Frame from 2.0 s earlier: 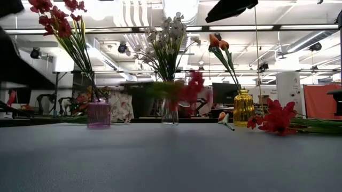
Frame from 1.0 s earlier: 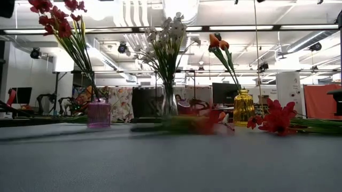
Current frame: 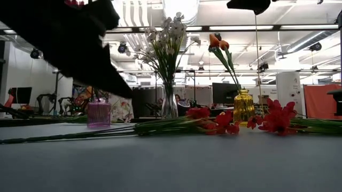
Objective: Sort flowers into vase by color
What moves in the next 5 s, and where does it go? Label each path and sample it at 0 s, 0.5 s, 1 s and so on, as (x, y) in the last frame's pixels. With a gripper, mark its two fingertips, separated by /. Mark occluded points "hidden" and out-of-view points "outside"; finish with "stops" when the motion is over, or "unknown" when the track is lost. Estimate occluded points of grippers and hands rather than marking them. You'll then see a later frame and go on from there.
red flower bunch: (159, 127) (160, 127) (171, 121) (143, 25) (122, 5) (102, 4) (82, 3) (97, 6) (129, 11) (137, 17) (126, 22)
robot's left gripper: (130, 95)/(134, 95) (129, 139)/(132, 144) (132, 124)/(132, 124) (119, 16)/(119, 16) outside outside outside outside outside outside outside
robot's right gripper: outside/(227, 5) outside/(226, 1) outside/(228, 8) (235, 19)/(230, 27) (213, 4)/(208, 19) outside outside outside outside (130, 9)/(130, 9) (115, 29)/(115, 29)

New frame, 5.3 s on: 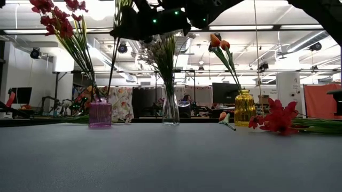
red flower bunch: (119, 26) (118, 27) (116, 30) (114, 33) (113, 44) (112, 49) (114, 40) (119, 26) (115, 27) (114, 33) (113, 36)
robot's right gripper: (112, 32)/(112, 32) (111, 32)/(111, 32) (108, 39)/(108, 39) (106, 45)/(107, 45) (104, 45)/(109, 47) (106, 40)/(114, 44) (109, 31)/(113, 33) outside outside/(118, 0) (114, 8)/(115, 9) (112, 15)/(117, 19)

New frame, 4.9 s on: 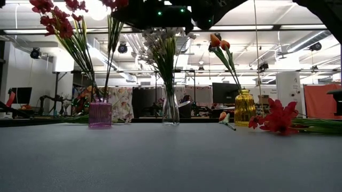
red flower bunch: (113, 35) (113, 41) (93, 38) (75, 36) (68, 35) (65, 35) stops
robot's right gripper: (113, 13)/(117, 16) (114, 28)/(122, 33) (117, 9)/(126, 16) outside outside outside/(202, 1) (248, 9)/(239, 27) (284, 66)/(273, 71) (315, 92)/(306, 92) outside/(336, 97) outside

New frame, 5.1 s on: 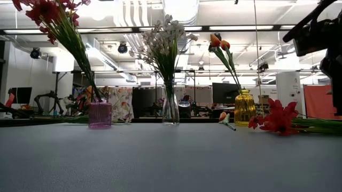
red flower bunch: (293, 121) (293, 121) (293, 121) (291, 119) (268, 68) (220, 19) (165, 8) (128, 12) (119, 20) (116, 25) (116, 26)
robot's right gripper: outside outside outside outside (311, 86)/(311, 86) outside outside outside (122, 5)/(122, 5) (118, 17)/(118, 17) (117, 21)/(117, 21)

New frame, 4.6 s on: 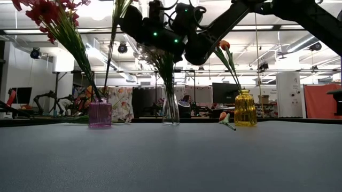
red flower bunch: (116, 26) (115, 27) (115, 27) (115, 28) (113, 30) (112, 32) (109, 35) (106, 39) (99, 43) (91, 46) (89, 47)
robot's right gripper: (118, 18)/(118, 18) (117, 21)/(117, 21) (117, 21)/(117, 21) (116, 24)/(116, 24) (112, 33)/(112, 33) (111, 37)/(111, 37) (109, 38)/(111, 39) (105, 39)/(111, 42) (101, 44)/(109, 48) (99, 48)/(108, 51) (100, 44)/(108, 47)

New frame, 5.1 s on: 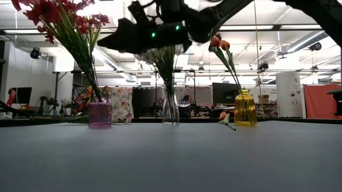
orange tulip: (226, 121) (226, 121) (226, 121) (226, 121) (226, 121) (226, 121) (221, 122) (222, 123) (228, 124) (233, 125) (232, 125)
robot's right gripper: (100, 42)/(108, 45) (129, 18)/(130, 27) (184, 31)/(186, 43) (226, 70)/(231, 70) (225, 106)/(238, 105) (224, 126)/(237, 124) (230, 130)/(235, 129) (263, 130)/(263, 130) (297, 113)/(297, 114) (256, 106)/(259, 108) (222, 131)/(228, 130)

